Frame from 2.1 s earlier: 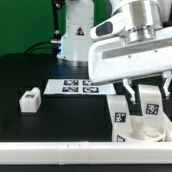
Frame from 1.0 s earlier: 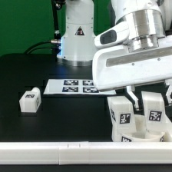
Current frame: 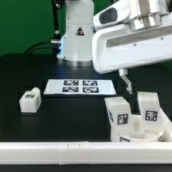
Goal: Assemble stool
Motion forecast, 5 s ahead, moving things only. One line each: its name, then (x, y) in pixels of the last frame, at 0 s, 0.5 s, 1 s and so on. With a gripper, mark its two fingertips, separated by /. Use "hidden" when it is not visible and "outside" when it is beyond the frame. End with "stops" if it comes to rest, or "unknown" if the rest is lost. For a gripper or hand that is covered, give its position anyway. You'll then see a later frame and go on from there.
white tagged stool leg: (150, 114) (150, 114) (150, 114) (150, 114) (150, 114) (151, 114) (156, 111) (157, 108) (151, 102) (151, 105) (154, 109)
white tagged stool leg: (120, 117) (120, 117) (120, 117) (120, 117) (120, 117) (121, 117) (124, 115) (127, 110) (125, 101) (123, 101) (122, 105)
round white stool seat: (137, 132) (137, 132) (137, 132) (137, 132) (137, 132) (137, 132) (138, 130) (135, 124) (130, 112) (130, 112) (131, 120)
gripper: (136, 91)/outside (136, 90)/(170, 81) (137, 92)/(169, 81) (144, 97)/(161, 82) (147, 107)/(149, 93) (148, 113)/(150, 101) (156, 107)/(157, 101) (156, 104)/(163, 98) (151, 103)/(158, 95) (152, 105)/(159, 97) (153, 109)/(161, 101)

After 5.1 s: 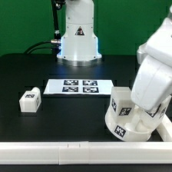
white tagged stool leg: (154, 110) (152, 115) (150, 116) (152, 115) (152, 115) (152, 115) (155, 116) (156, 117) stops
white tagged stool leg: (122, 106) (119, 114) stops
round white stool seat: (131, 122) (136, 129) (139, 132) stops
gripper: (153, 109)/(161, 102) (147, 114)/(155, 107) (142, 114)/(152, 108) (145, 112)/(163, 109) (142, 110)/(162, 110) (142, 109)/(159, 111) (149, 108)/(161, 113) (150, 95)/outside (147, 102)/outside (149, 104)/outside (155, 107)/(169, 95)

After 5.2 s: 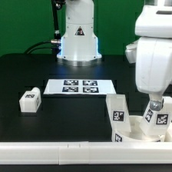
white tagged stool leg: (156, 117) (156, 117) (156, 117) (158, 119) (158, 120) (158, 120) (157, 120) (155, 119) (154, 118) (153, 118) (151, 117)
white tagged stool leg: (119, 114) (119, 114) (119, 114) (120, 114) (121, 116) (122, 117) stops
gripper: (157, 107)/(165, 94) (166, 116)/(155, 102) (161, 119)/(150, 106) (155, 117)/(157, 109) (152, 116)/(164, 111) (148, 114)/(168, 114) (148, 111)/(167, 115) (151, 110)/(164, 117) (157, 111)/(160, 118) (155, 101)/(167, 114) (151, 86)/outside

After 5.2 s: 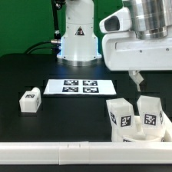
white tagged stool leg: (151, 117) (151, 117) (151, 117) (151, 117) (152, 117) (154, 117) (156, 117) (156, 117) (158, 118) (160, 120) (160, 120)
gripper: (146, 90)/outside (144, 94)/outside (148, 101)/(166, 91) (143, 112)/(154, 98) (147, 120)/(157, 109) (147, 117)/(159, 112) (145, 115)/(164, 114) (146, 113)/(164, 116) (152, 113)/(163, 119) (161, 114)/(159, 121) (158, 103)/(167, 115)

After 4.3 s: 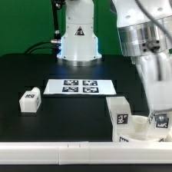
white tagged stool leg: (160, 119) (160, 120) (160, 120) (160, 120) (160, 120) (160, 120) (160, 120) (159, 119) (151, 120) (142, 121) (133, 122)
white tagged stool leg: (120, 117) (120, 117) (120, 117) (120, 117) (120, 117) (120, 117) (120, 117) (121, 115) (123, 112) (126, 110) (128, 107)
gripper: (158, 113)/(160, 120) (160, 112)/(161, 122) (156, 94)/outside (149, 97)/outside (147, 100)/outside (161, 103)/outside (166, 115)/(169, 103) (166, 122)/(166, 114) (155, 119)/(168, 115) (141, 120)/(159, 118) (123, 119)/(141, 124)

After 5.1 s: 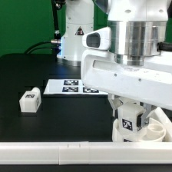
gripper: (122, 119)/(139, 124) (113, 116)/(140, 125) (97, 88)/(129, 95) (85, 88)/(117, 93) (67, 88)/(104, 89) (25, 100)/(59, 98) (19, 102)/(52, 100) (16, 100)/(46, 99) (14, 97)/(43, 95) (15, 100)/(41, 99) (20, 101)/(41, 101)

